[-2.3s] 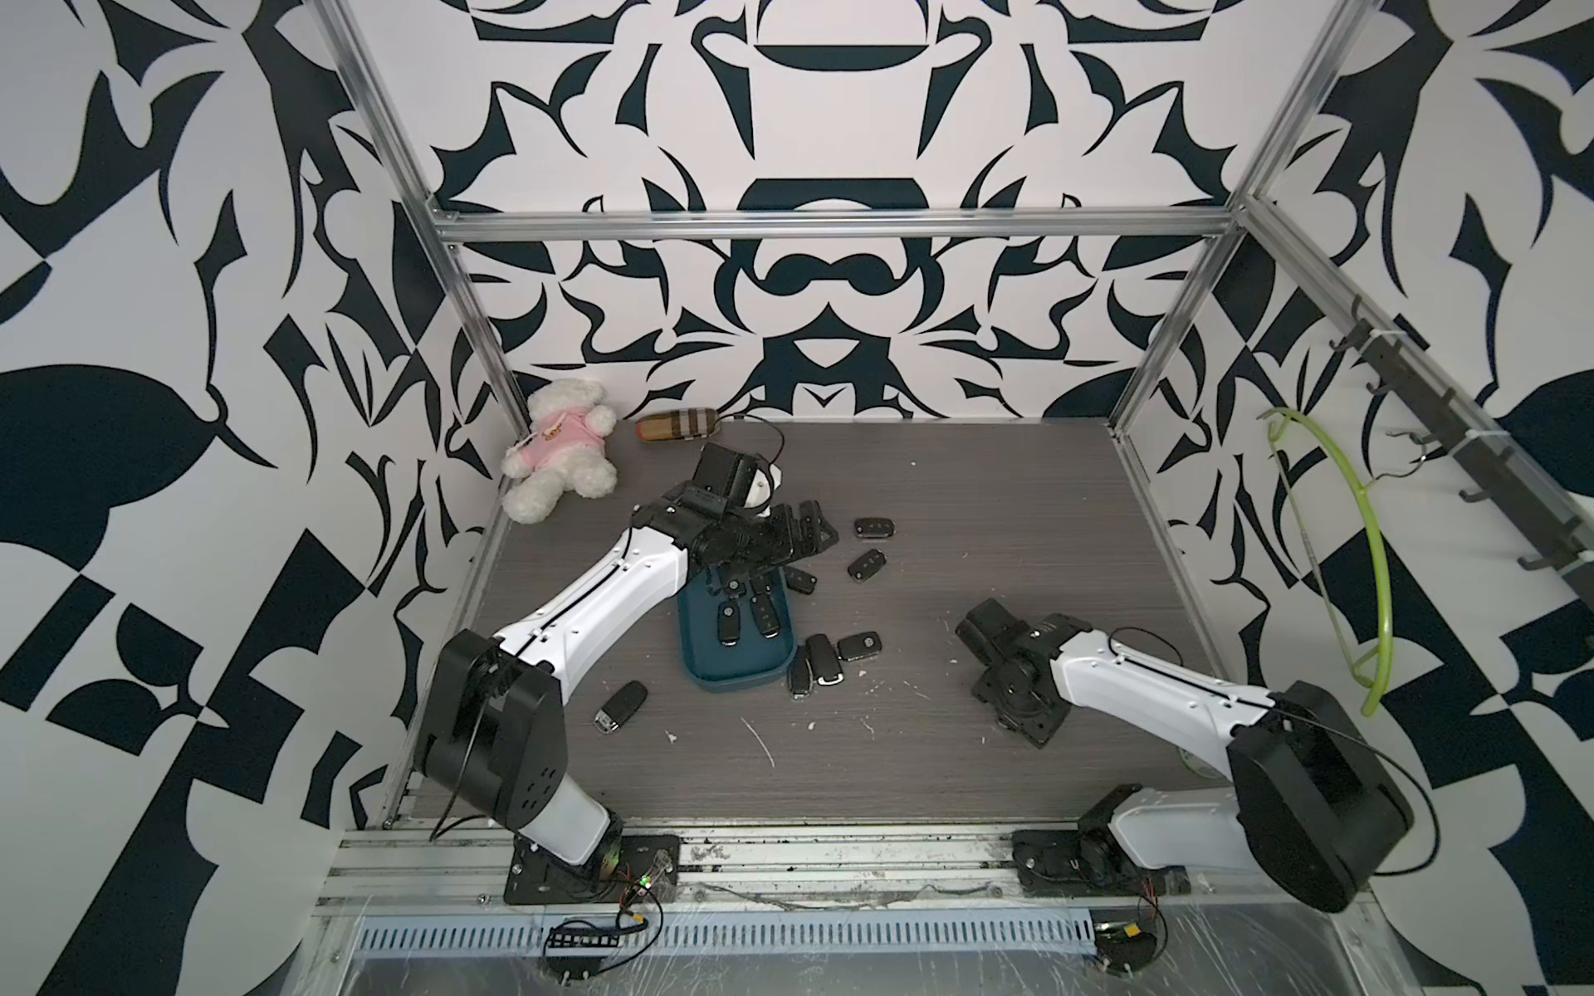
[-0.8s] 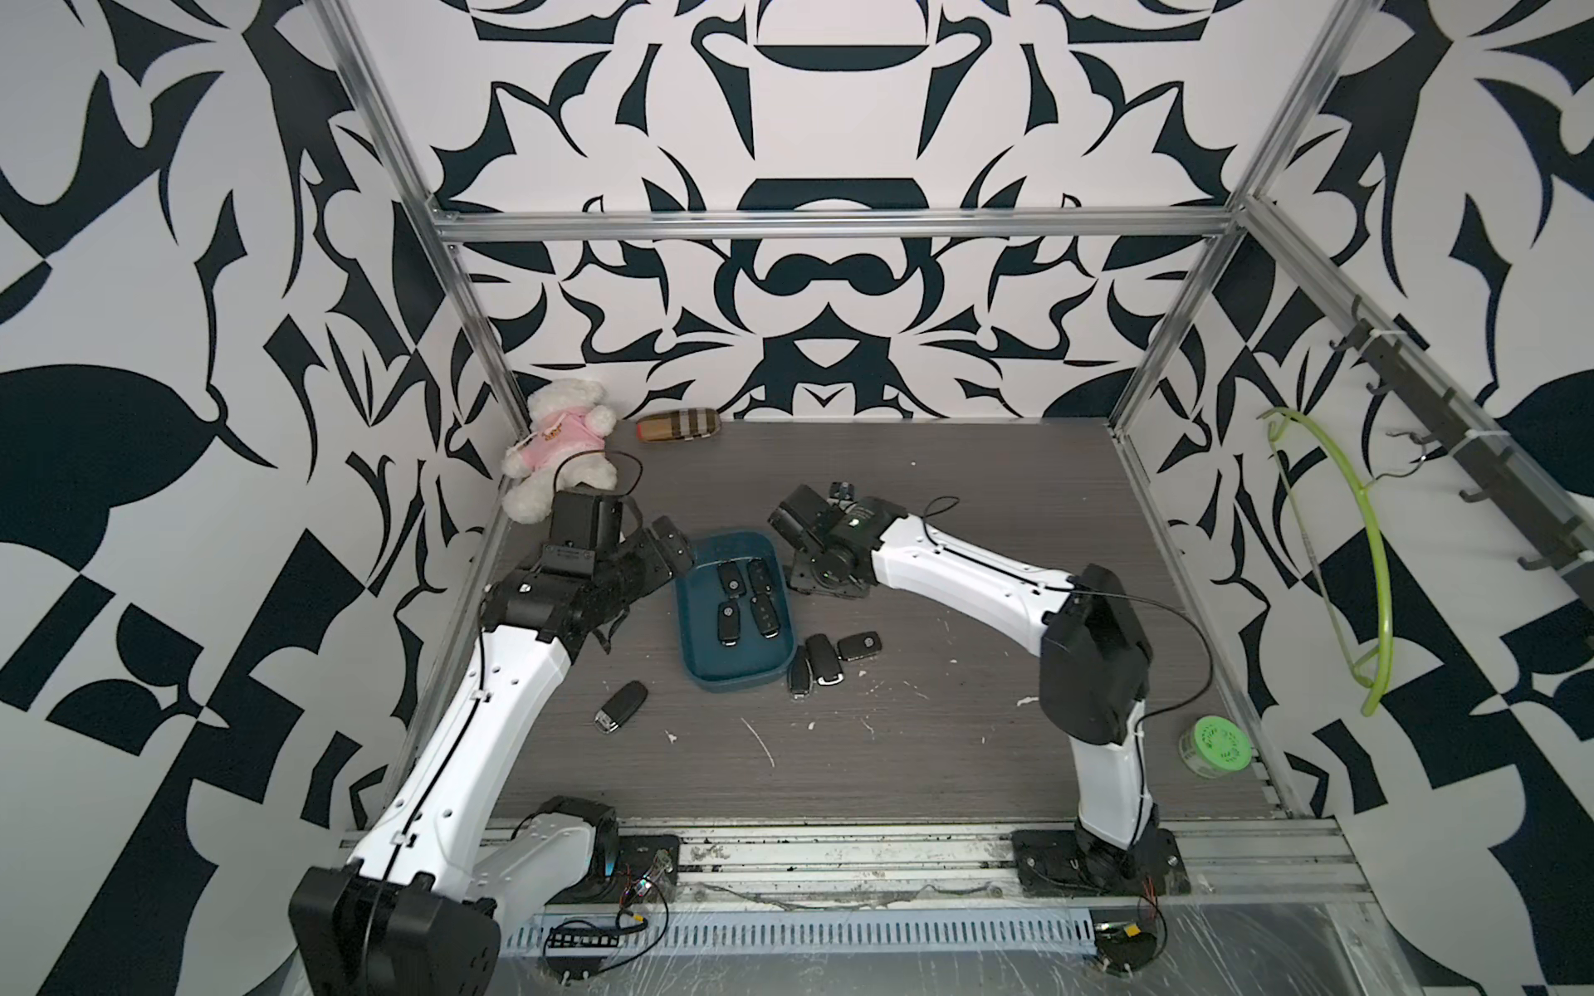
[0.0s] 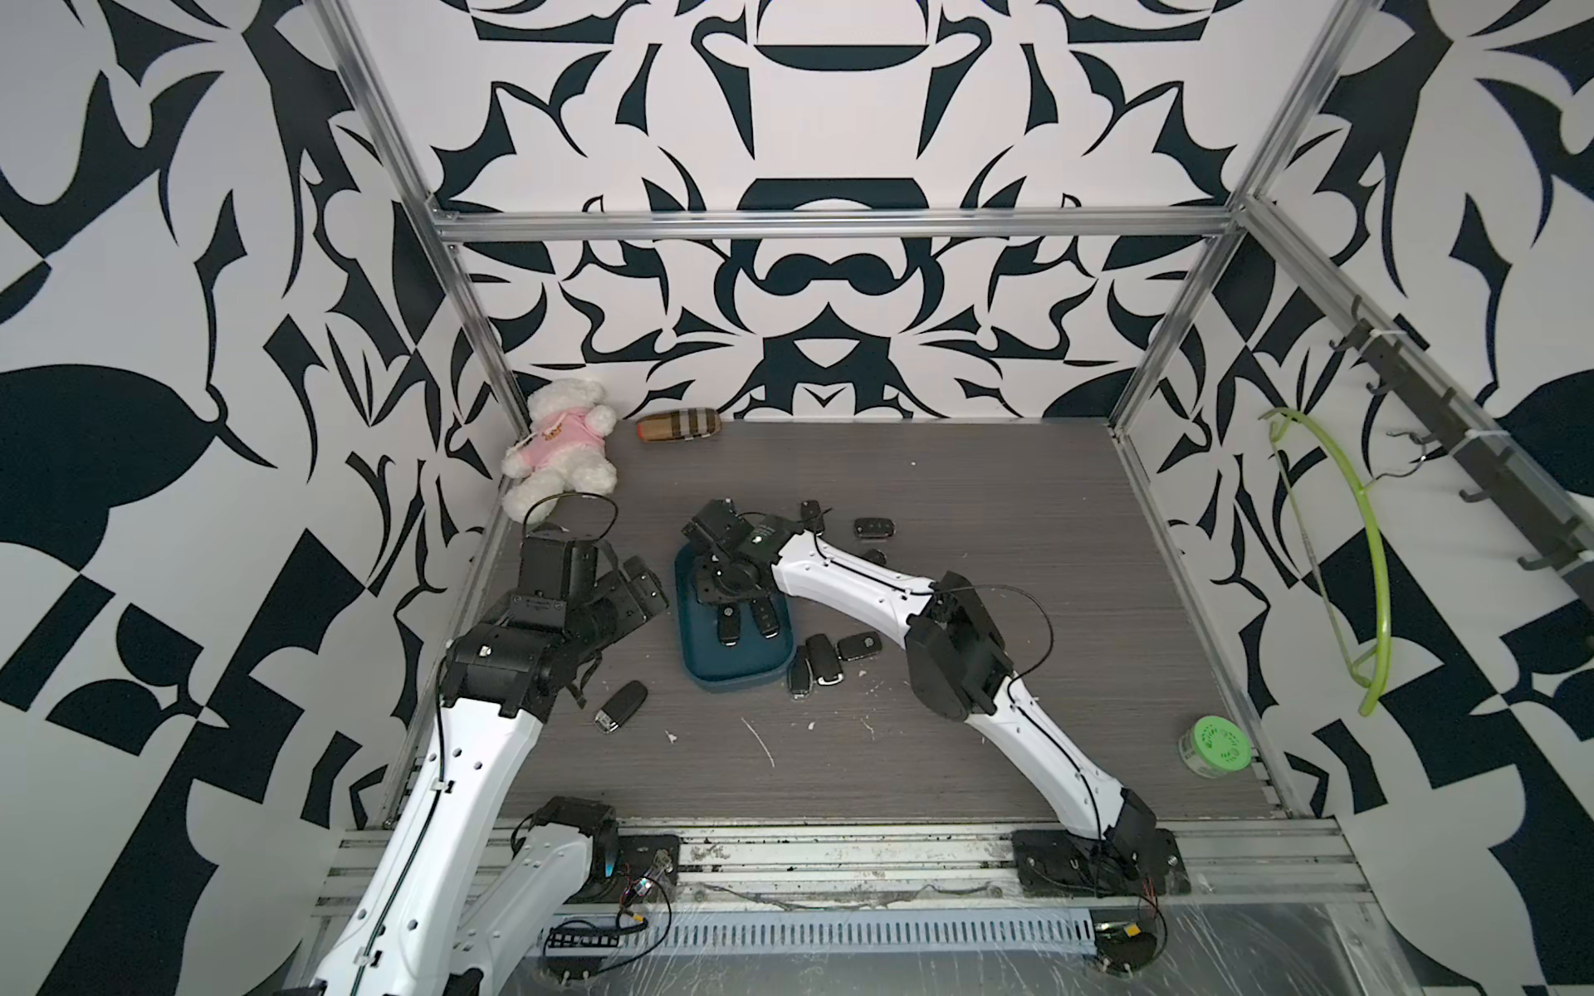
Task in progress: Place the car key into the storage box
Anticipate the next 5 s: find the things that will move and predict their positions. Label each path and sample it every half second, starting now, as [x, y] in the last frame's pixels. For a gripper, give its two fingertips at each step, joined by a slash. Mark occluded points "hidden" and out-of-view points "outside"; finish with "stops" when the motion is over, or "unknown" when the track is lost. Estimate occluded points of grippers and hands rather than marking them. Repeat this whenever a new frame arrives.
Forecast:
black car key: [867, 565] [867, 565] [867, 565] [867, 565] hidden [867, 565] [860, 565] [851, 565] [834, 565] hidden hidden
left gripper: [635, 558]/[665, 600] [635, 558]/[665, 600] [642, 553]/[672, 595] [672, 524]/[699, 559] [727, 513]/[749, 546] [736, 515]/[761, 548] [730, 519]/[755, 552] [722, 524]/[747, 558] [709, 530]/[735, 565] [661, 557]/[692, 602] [630, 580]/[663, 627]
right gripper: [695, 593]/[715, 598] [692, 594]/[715, 600] [694, 584]/[729, 591] [750, 560]/[787, 568] [816, 561]/[857, 575] [837, 562]/[881, 584] [837, 563]/[875, 582] [834, 563]/[866, 578] [814, 565]/[841, 577] [729, 600]/[757, 605] [707, 626]/[735, 631]

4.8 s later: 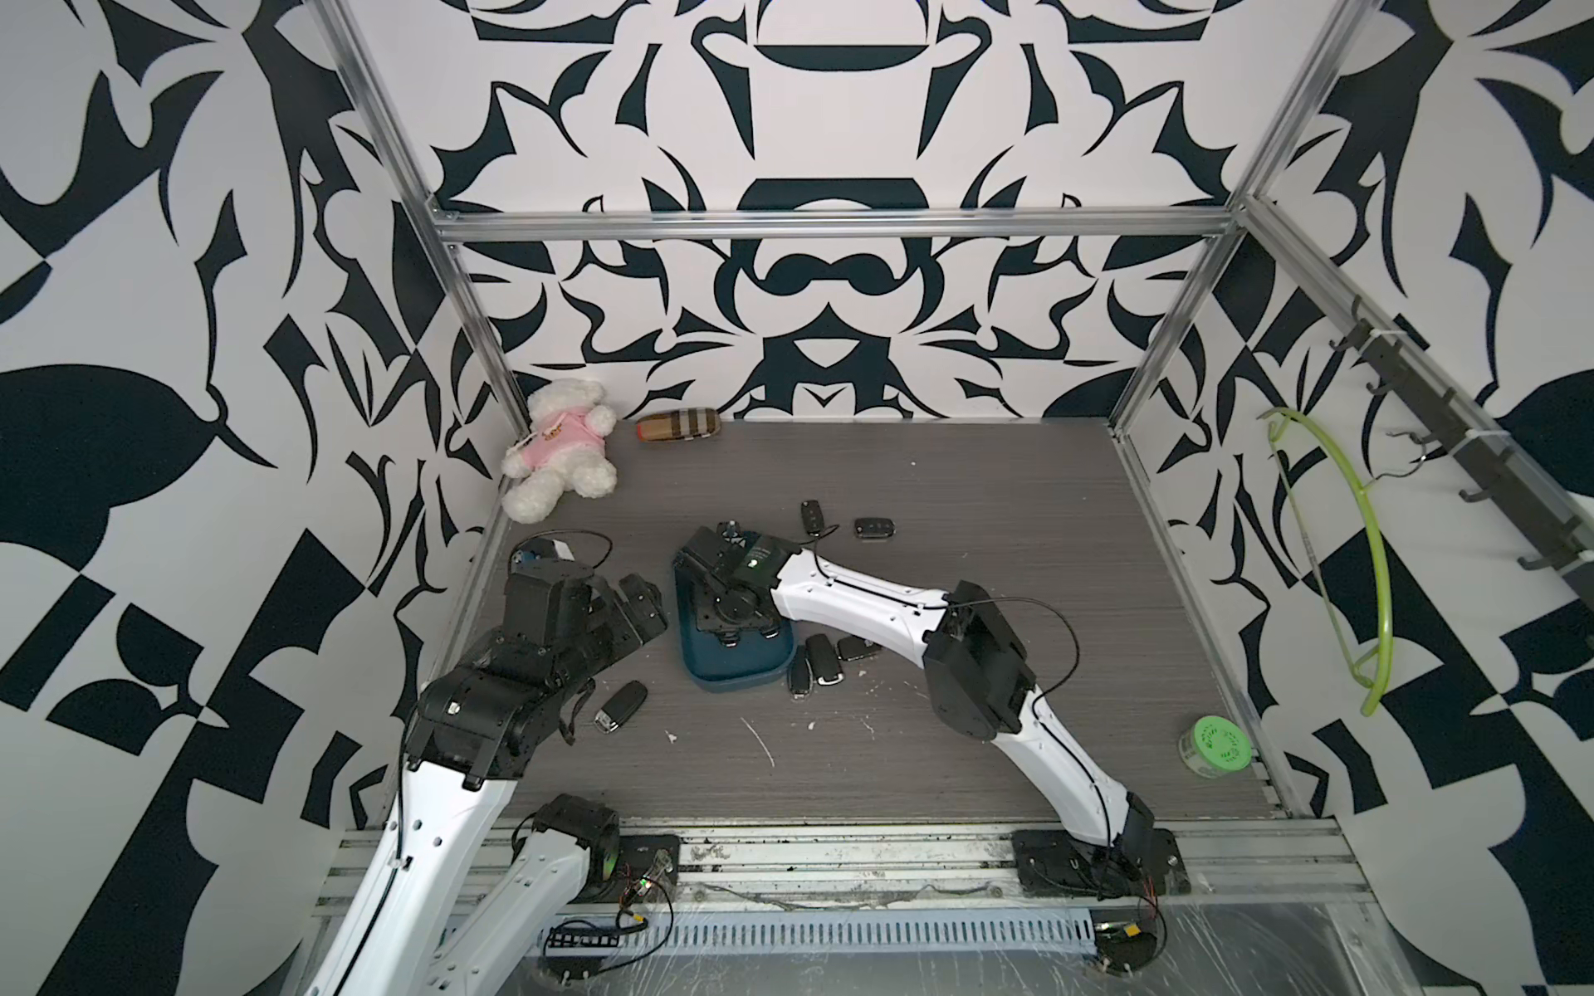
left gripper: [633, 575]/[665, 622] [626, 586]/[661, 633] [627, 589]/[660, 636] [627, 591]/[660, 638] [627, 594]/[662, 642] [629, 595]/[662, 642] [638, 587]/[670, 635] [687, 545]/[716, 584] [726, 508]/[755, 538] [743, 492]/[774, 520] [750, 488]/[782, 515]
right gripper: [710, 622]/[737, 627] [703, 631]/[731, 636] [702, 634]/[730, 639] [702, 639]/[731, 643] [701, 651]/[734, 651] [694, 651]/[737, 647] [699, 625]/[745, 619] [786, 558]/[827, 564] [839, 539]/[886, 559] [848, 528]/[895, 552] [854, 523]/[892, 538]

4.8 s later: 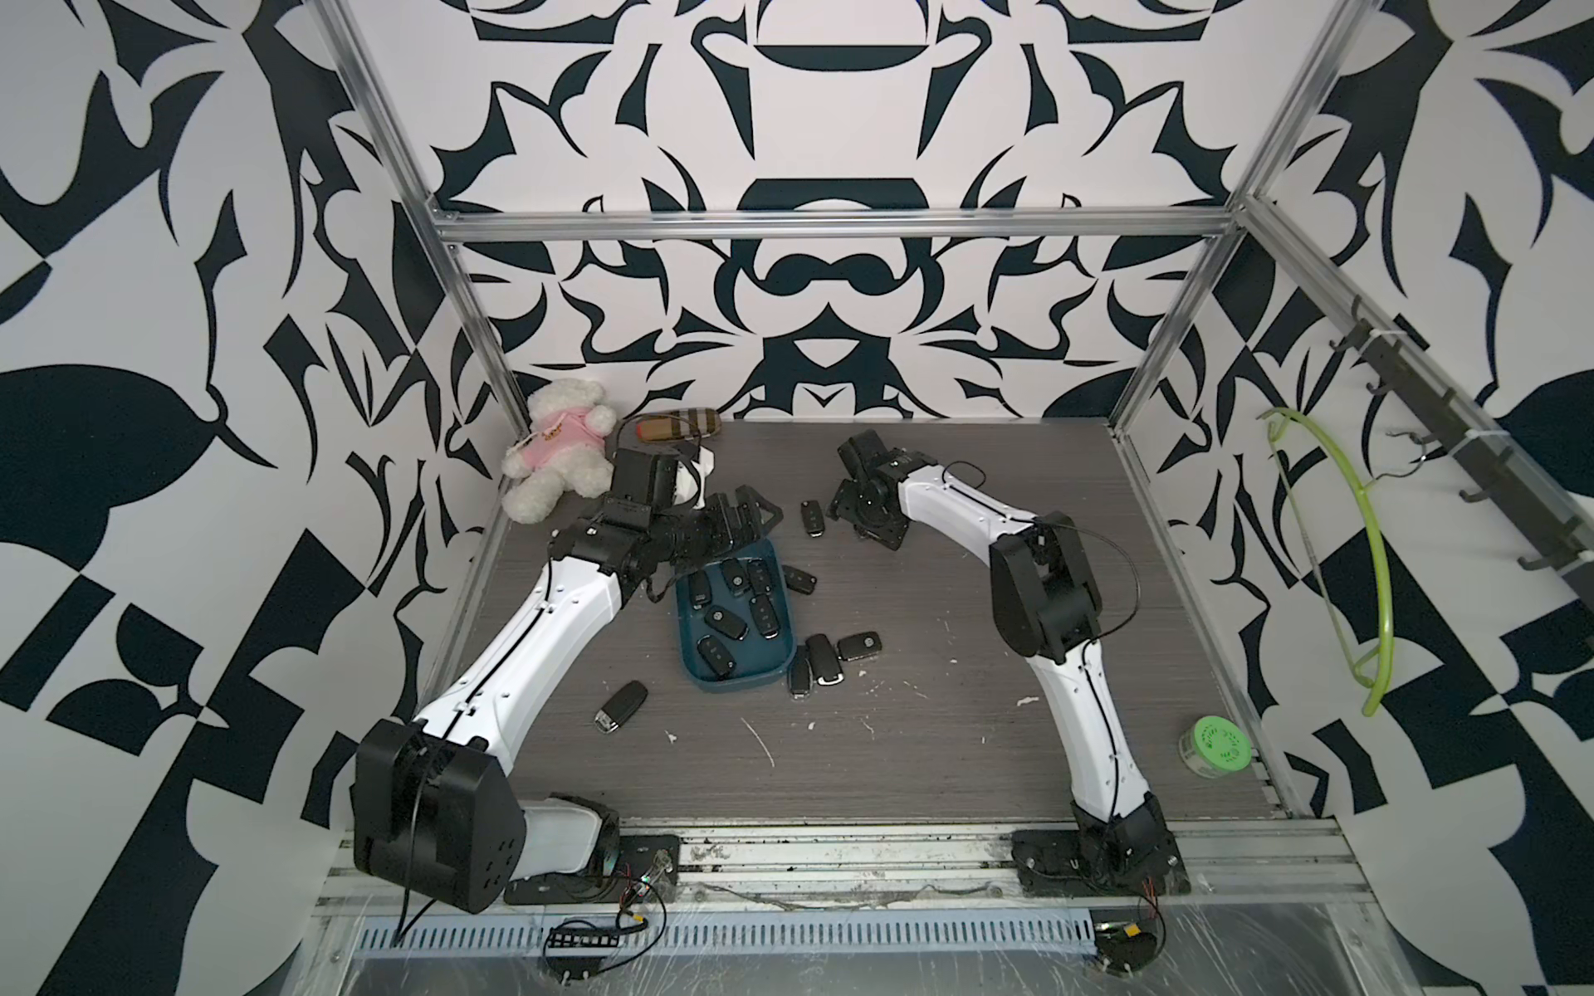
black car key: [874, 528] [874, 528] [872, 531] [857, 538] hidden hidden hidden [730, 603] stops
left gripper: [750, 488]/[782, 515] [750, 488]/[782, 515] [745, 490]/[778, 516] [724, 506]/[756, 529] [685, 536]/[719, 561] [668, 558]/[705, 585] [667, 558]/[704, 586] [665, 558]/[702, 588] [665, 558]/[702, 588] [665, 558]/[702, 588] [687, 538]/[718, 569]
right gripper: [849, 520]/[894, 543] [859, 525]/[889, 533] [859, 531]/[887, 534] [825, 540]/[855, 544] [752, 565]/[782, 565] [719, 586]/[749, 586] [716, 595]/[746, 592] [712, 605]/[745, 603] [712, 607]/[749, 605] [710, 596]/[752, 591] [755, 545]/[795, 543]

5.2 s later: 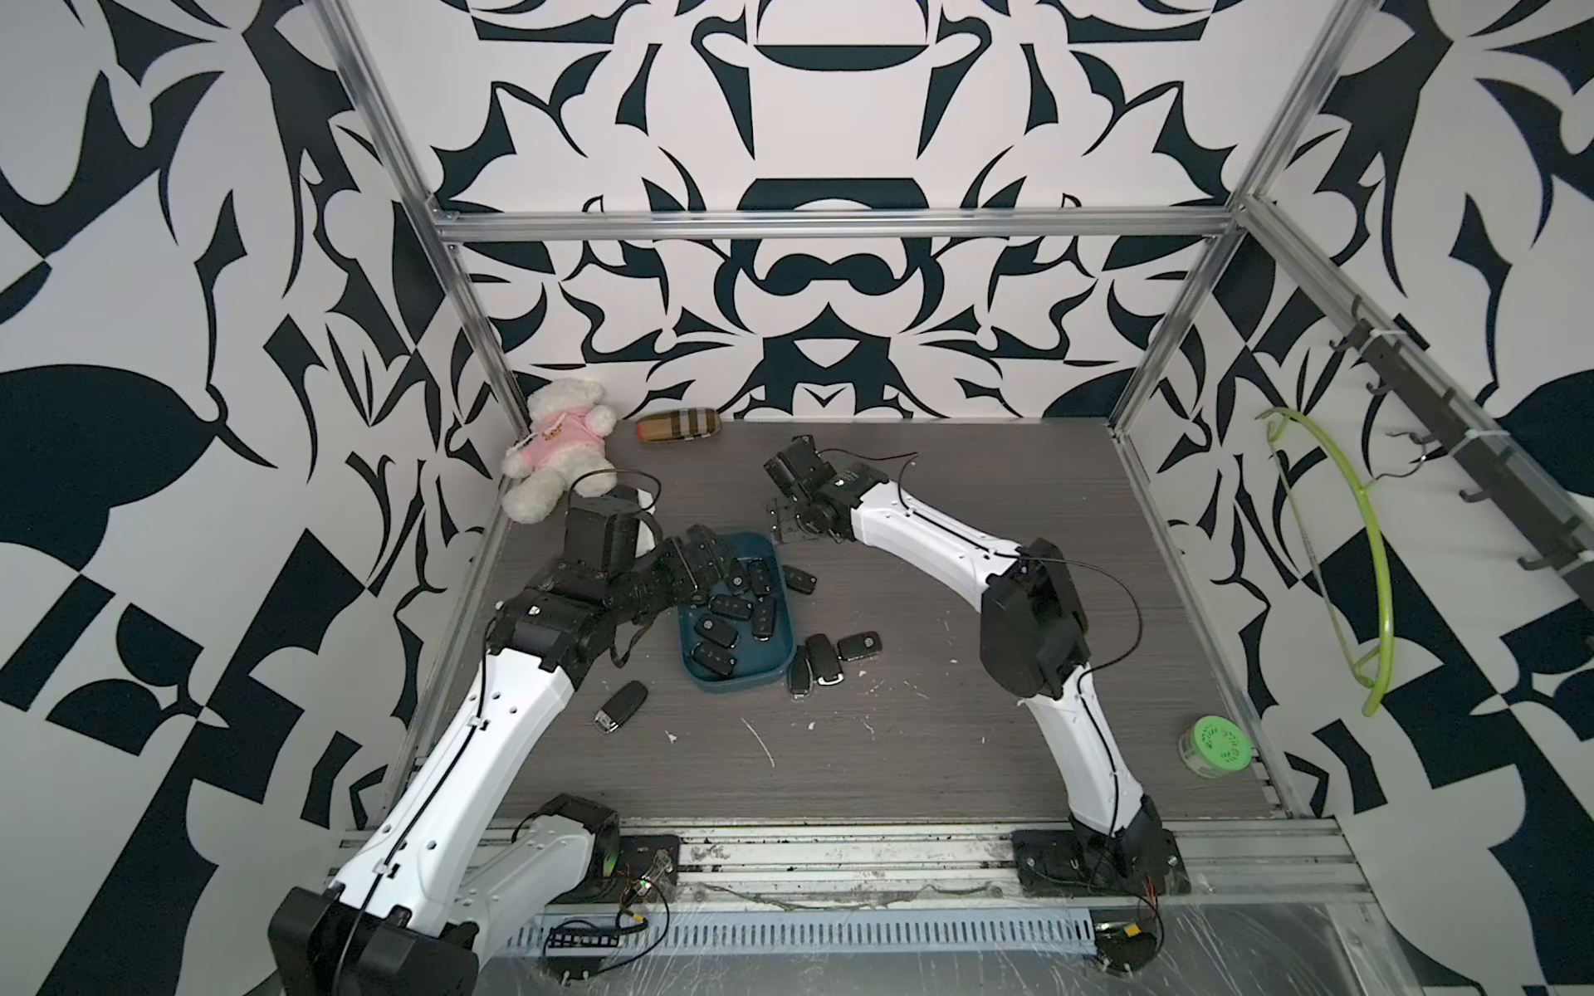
black car key: hidden [812, 518] [812, 518] [812, 516] [770, 562] [742, 612] [743, 631] [745, 640] stops
left gripper: [700, 528]/[727, 560] [710, 511]/[740, 540] [714, 506]/[744, 533] [713, 507]/[743, 535] [699, 521]/[729, 550] [675, 547]/[706, 580] [664, 558]/[696, 593] [662, 558]/[695, 593] [663, 557]/[695, 592] [670, 540]/[702, 570] [692, 530]/[722, 555]
right gripper: [777, 535]/[817, 533] [787, 535]/[827, 531] [793, 529]/[827, 525] [798, 525]/[825, 522] [758, 569]/[783, 565] [728, 620]/[755, 613] [728, 639]/[756, 630] [729, 648]/[758, 637] [727, 649]/[763, 637] [722, 632]/[762, 622] [787, 573]/[822, 565]

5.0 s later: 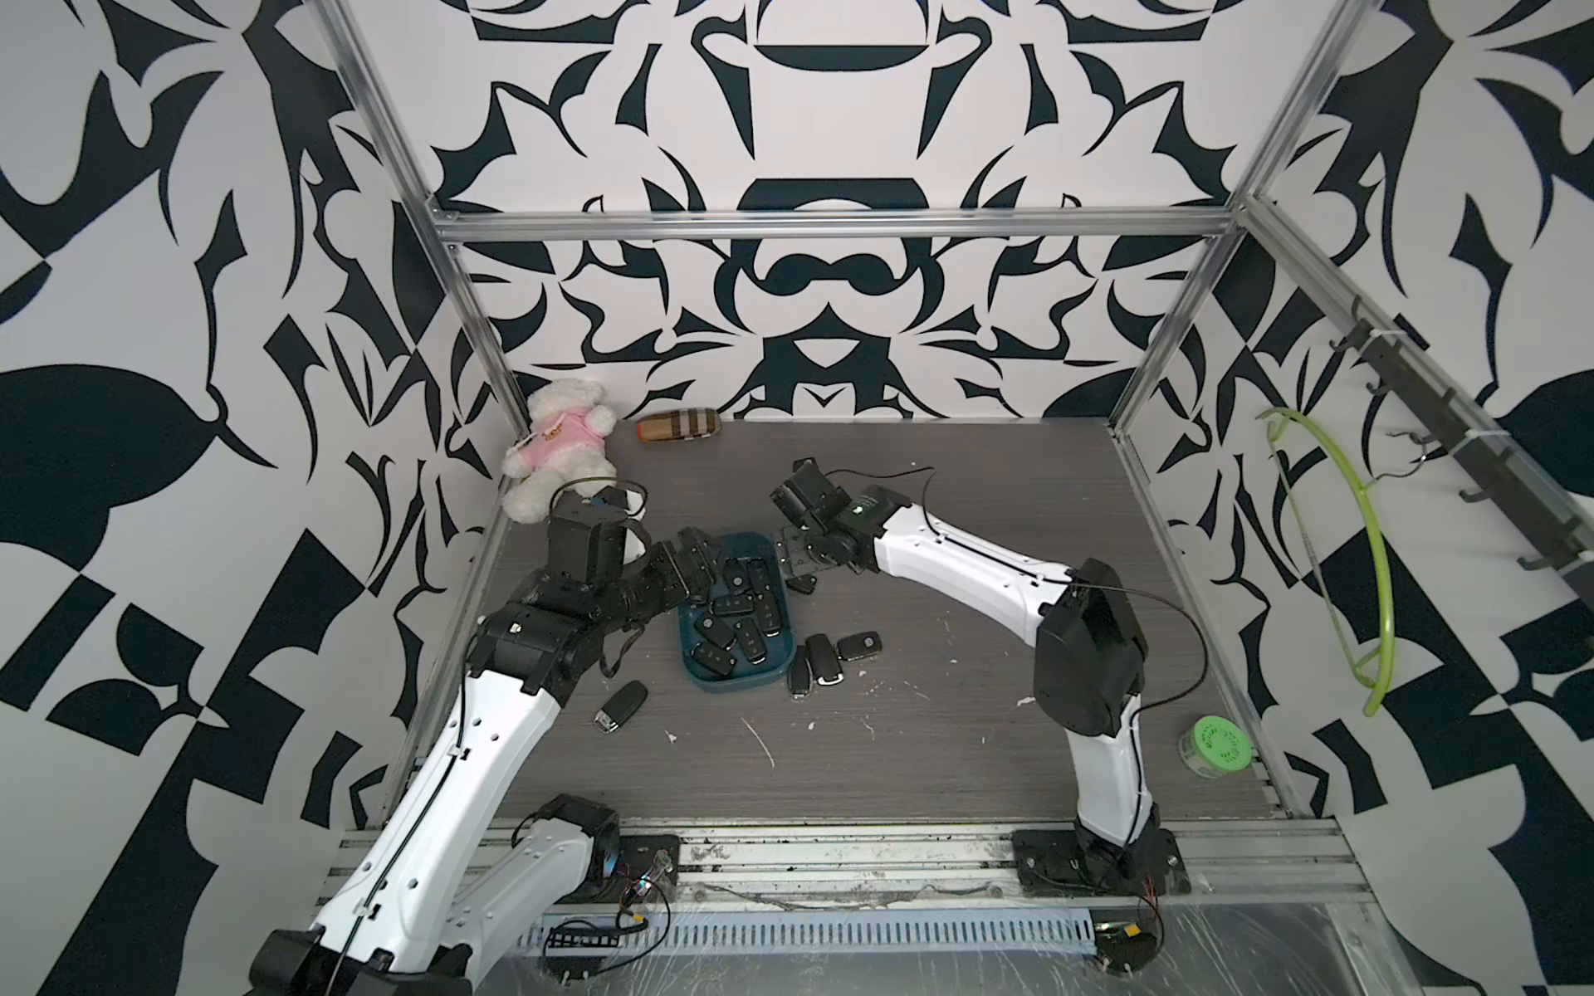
black car key: [800, 580] [800, 580] [800, 580] [788, 576] [759, 565] [727, 568] hidden hidden hidden [725, 583] [725, 583]
left gripper: [692, 530]/[722, 555] [698, 529]/[726, 559] [704, 528]/[729, 562] [698, 530]/[724, 564] [681, 535]/[711, 566] [660, 545]/[692, 578] [657, 550]/[689, 584] [655, 553]/[687, 588] [658, 553]/[690, 588] [660, 551]/[692, 586] [674, 545]/[706, 578]
right gripper: [787, 573]/[822, 565] [787, 581]/[821, 571] [787, 590]/[820, 577] [776, 583]/[803, 573] [747, 572]/[774, 563] [715, 575]/[742, 565] [712, 585]/[739, 575] [710, 590]/[737, 580] [707, 590]/[742, 580] [709, 586]/[746, 578] [736, 587]/[772, 582]

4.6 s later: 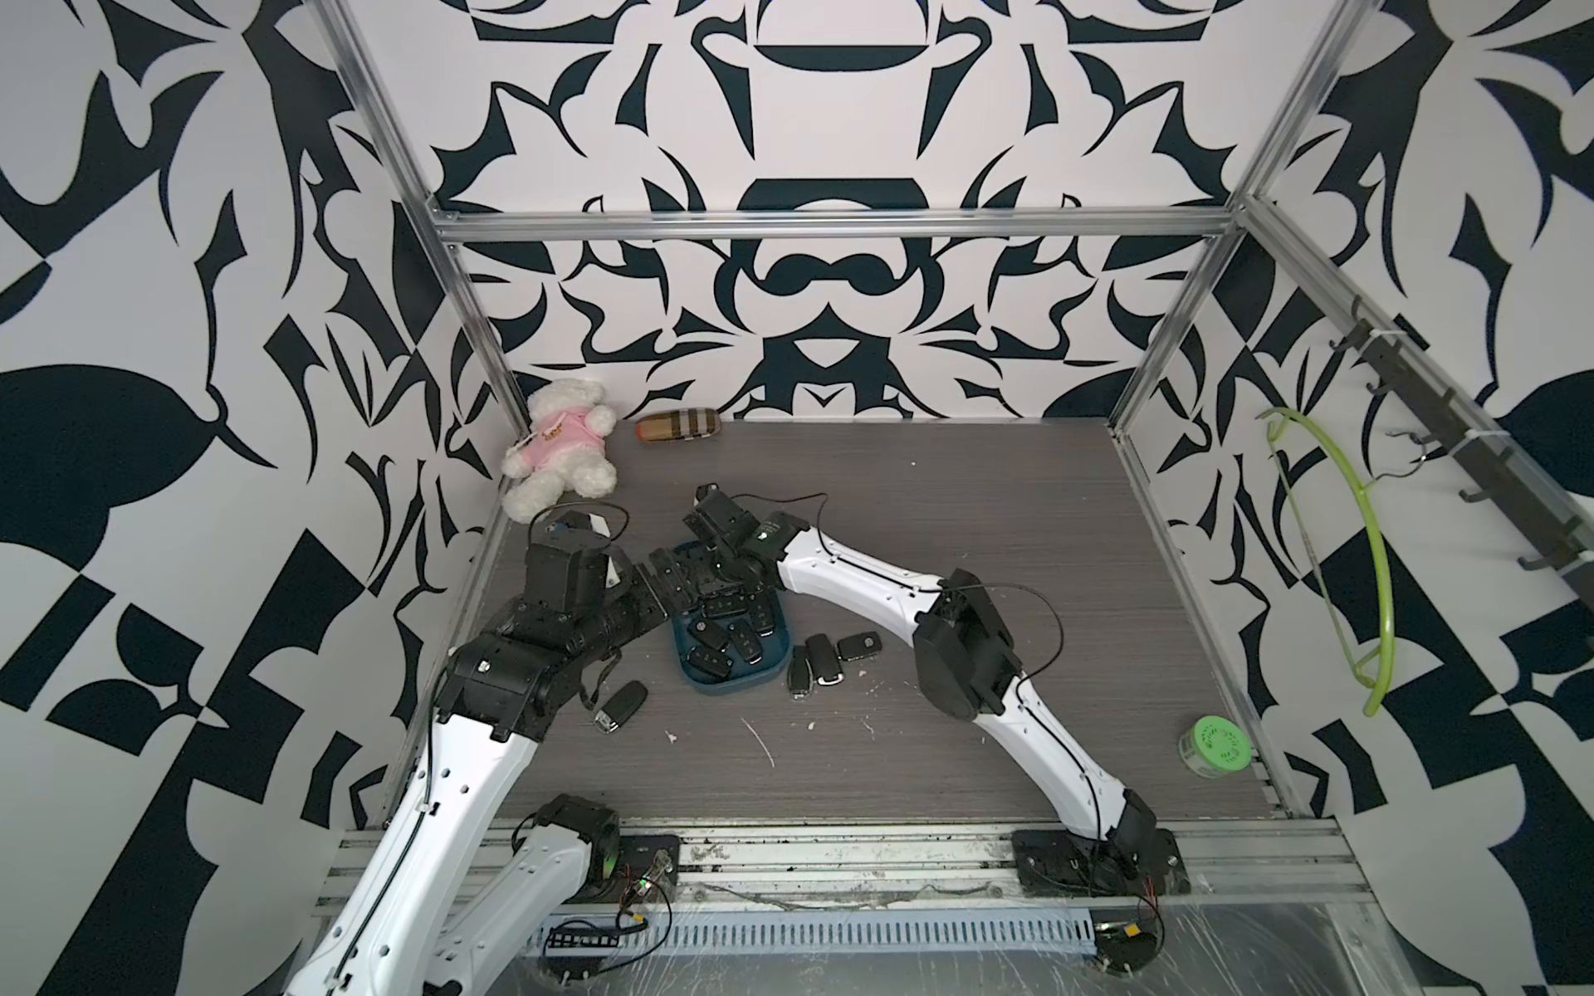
left gripper: [660, 550]/[692, 585] [679, 543]/[711, 576] [712, 535]/[741, 569] [730, 538]/[757, 573] [734, 542]/[761, 577] [735, 543]/[762, 578] [735, 543]/[762, 578] [735, 543]/[763, 578] [744, 549]/[769, 580] [755, 554]/[782, 584] [765, 558]/[794, 588]
right gripper: [710, 585]/[747, 578] [745, 587]/[781, 583] [794, 619]/[830, 620] [819, 653]/[863, 656] [825, 661]/[873, 666] [832, 642]/[876, 652] [833, 646]/[875, 655] [832, 662]/[877, 667] [839, 662]/[881, 665] [846, 667]/[883, 664] [852, 672]/[884, 662]

